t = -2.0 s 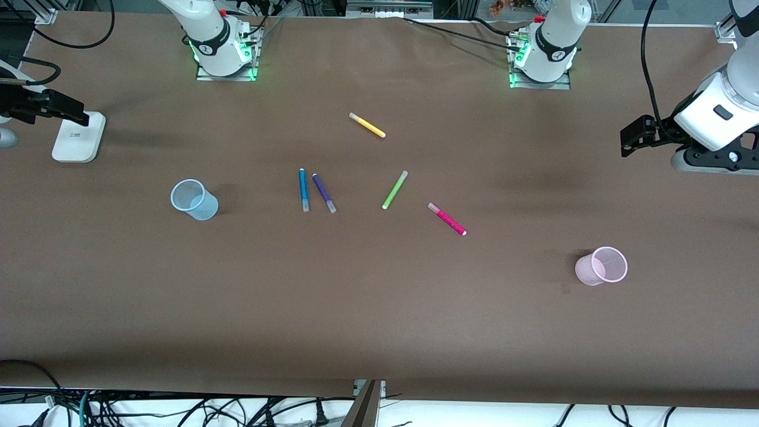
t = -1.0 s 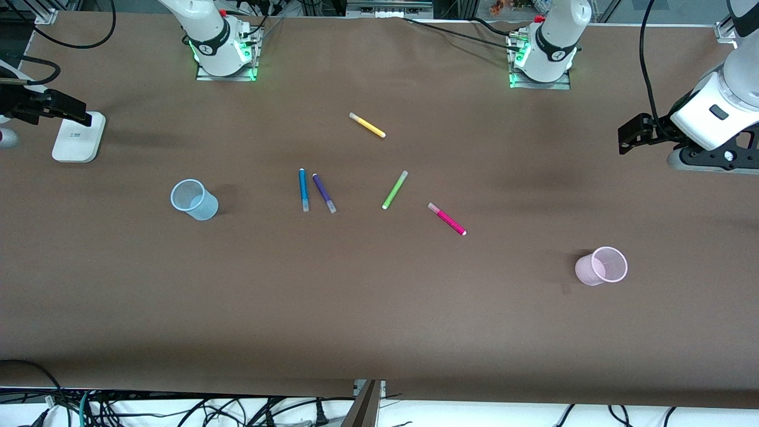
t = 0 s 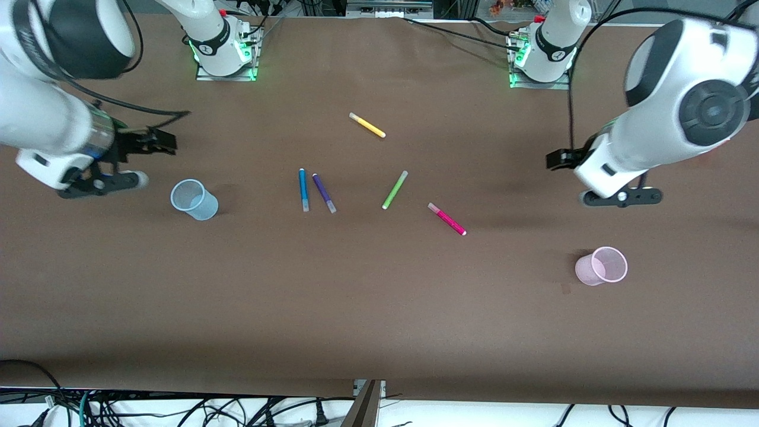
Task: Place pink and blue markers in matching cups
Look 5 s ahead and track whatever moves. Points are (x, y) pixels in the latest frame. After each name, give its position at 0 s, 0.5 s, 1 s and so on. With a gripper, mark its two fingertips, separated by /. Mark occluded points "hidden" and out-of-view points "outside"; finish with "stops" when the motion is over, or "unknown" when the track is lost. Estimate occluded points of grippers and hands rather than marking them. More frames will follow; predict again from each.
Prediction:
blue marker: (304, 190) (304, 190) (304, 190) (304, 190) (304, 190) (304, 190) (304, 190) (304, 191) (260, 192) (218, 192) (208, 194)
pink marker: (447, 219) (447, 219) (447, 219) (447, 219) (447, 219) (447, 220) (452, 220) (474, 218) (525, 226) (573, 234) (587, 241)
robot's left gripper: (553, 166)/(596, 164) (490, 197)/(524, 181) (453, 220)/(479, 197) (428, 220)/(448, 197) (420, 215)/(439, 195) (424, 214)/(437, 200) (429, 211)/(432, 207) (455, 203)/(460, 199) (503, 203)/(508, 199) (554, 205)/(560, 202) (593, 212)/(598, 209)
robot's right gripper: (128, 158)/(172, 152) (173, 196)/(212, 187) (219, 223)/(254, 212) (261, 223)/(293, 217) (284, 213)/(315, 211) (288, 205)/(318, 203) (301, 208)/(310, 207) (304, 210)/(309, 210) (279, 214)/(284, 213) (231, 212)/(236, 208) (209, 213)/(213, 208)

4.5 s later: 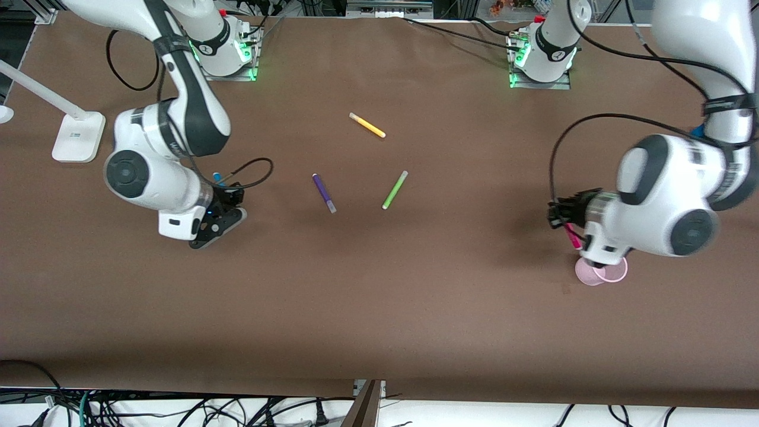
blue marker: (218, 192) (209, 193) (199, 195) (193, 195) (194, 193) (194, 191) (194, 193) (193, 200) stops
pink marker: (572, 234) (586, 240) (600, 247) (609, 253) (606, 256) (604, 259) stops
robot's left gripper: (550, 205)/(556, 202) (593, 212)/(598, 208) (597, 221)/(602, 218) (596, 232)/(600, 228) (593, 234)/(597, 230) (592, 234)/(598, 230) (588, 241)/(610, 225) (594, 243)/(620, 226) (589, 231)/(623, 220) (599, 193)/(645, 193) (600, 177)/(648, 182)
robot's right gripper: (233, 212)/(238, 209) (210, 213)/(214, 208) (201, 205)/(203, 199) (207, 197)/(207, 191) (205, 194)/(206, 188) (204, 191)/(204, 185) (209, 192)/(209, 186) (204, 202)/(204, 178) (176, 207)/(189, 177) (151, 200)/(181, 184) (135, 185)/(172, 181)

